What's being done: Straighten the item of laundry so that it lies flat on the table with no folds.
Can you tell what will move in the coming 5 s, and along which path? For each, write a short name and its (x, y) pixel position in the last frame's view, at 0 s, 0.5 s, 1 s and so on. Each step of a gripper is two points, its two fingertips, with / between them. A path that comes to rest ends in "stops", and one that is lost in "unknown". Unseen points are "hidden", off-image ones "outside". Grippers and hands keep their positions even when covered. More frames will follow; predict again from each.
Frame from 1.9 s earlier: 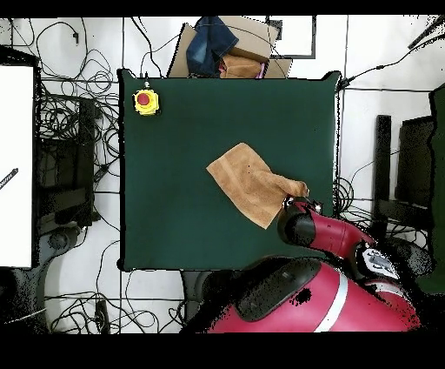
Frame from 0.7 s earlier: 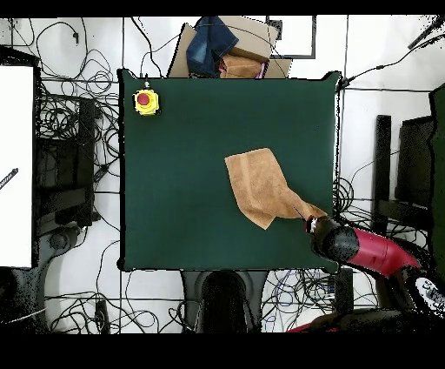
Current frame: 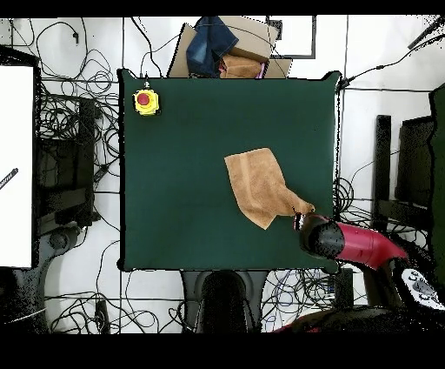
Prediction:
robot gripper: (292, 212)/(296, 208) (280, 216)/(291, 208) (279, 217)/(291, 210) (280, 217)/(293, 212) (282, 211)/(296, 207) (282, 212)/(297, 210) (287, 214)/(302, 212) (282, 212)/(297, 210) (262, 209)/(277, 209) (255, 210)/(269, 210) (251, 211)/(265, 212)

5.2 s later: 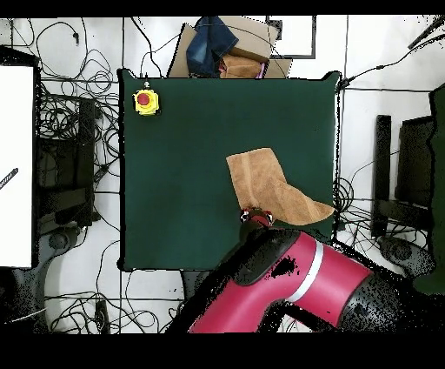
robot gripper: (250, 212)/(264, 212) (250, 212)/(264, 212) (250, 212)/(264, 212) (251, 212)/(264, 212) (251, 211)/(264, 212) (252, 211)/(265, 212) (251, 210)/(265, 211) (250, 210)/(264, 211) (255, 211)/(270, 213) (261, 215)/(276, 217) (261, 221)/(275, 222)

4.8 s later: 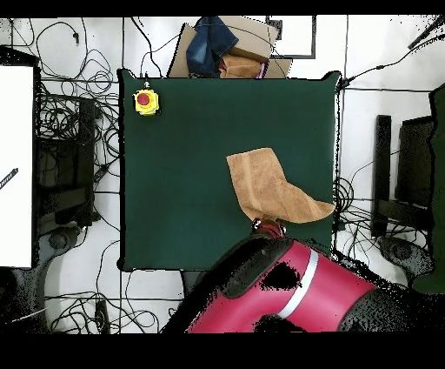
robot gripper: (261, 220)/(276, 221) (259, 222)/(274, 224) (258, 224)/(273, 225) (257, 224)/(272, 225) (257, 223)/(272, 224) (257, 223)/(272, 224) (257, 223)/(272, 224) (257, 223)/(272, 224) (258, 223)/(271, 224) (262, 222)/(267, 223) (263, 222)/(266, 223)

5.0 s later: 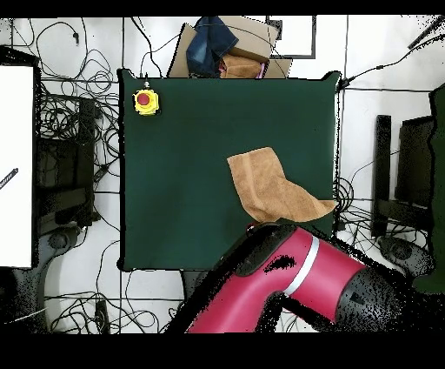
tan towel: (270, 189) (271, 188) (270, 189) (267, 191) (265, 194) (259, 196) (253, 198) (251, 198) (248, 198) (240, 198) (232, 199)
robot gripper: (263, 222)/(266, 223) (259, 219)/(263, 221) (248, 219)/(251, 221) (240, 223)/(243, 224) (239, 227)/(242, 230) (227, 228)/(230, 230) (216, 227)/(218, 229) (213, 225)/(215, 228) (208, 222)/(210, 225) (198, 221)/(200, 224) (188, 220)/(191, 223)

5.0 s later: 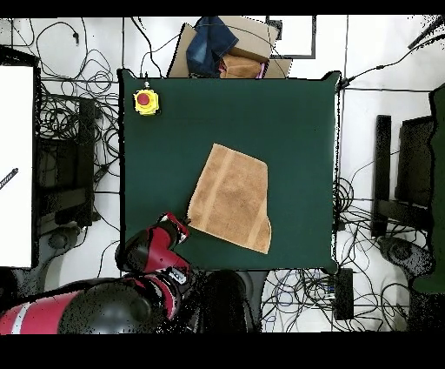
robot gripper: (188, 220)/(191, 223) (191, 220)/(193, 223) (185, 220)/(187, 223) (176, 218)/(179, 226) (162, 216)/(167, 229) (161, 214)/(168, 226) (212, 212)/(225, 221) (235, 226)/(248, 235) (238, 229)/(252, 237) (250, 232)/(264, 241) (270, 236)/(284, 245)

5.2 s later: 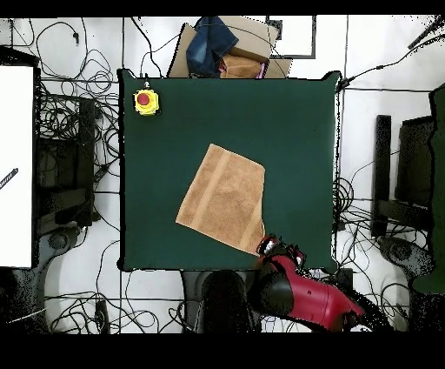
robot gripper: (279, 238)/(292, 246) (275, 236)/(289, 244) (270, 234)/(284, 242) (263, 232)/(277, 238) (254, 229)/(268, 234) (244, 226)/(258, 229) (246, 217)/(260, 221) (251, 207)/(266, 213) (252, 197)/(266, 203) (241, 186)/(255, 191) (230, 183)/(245, 187)

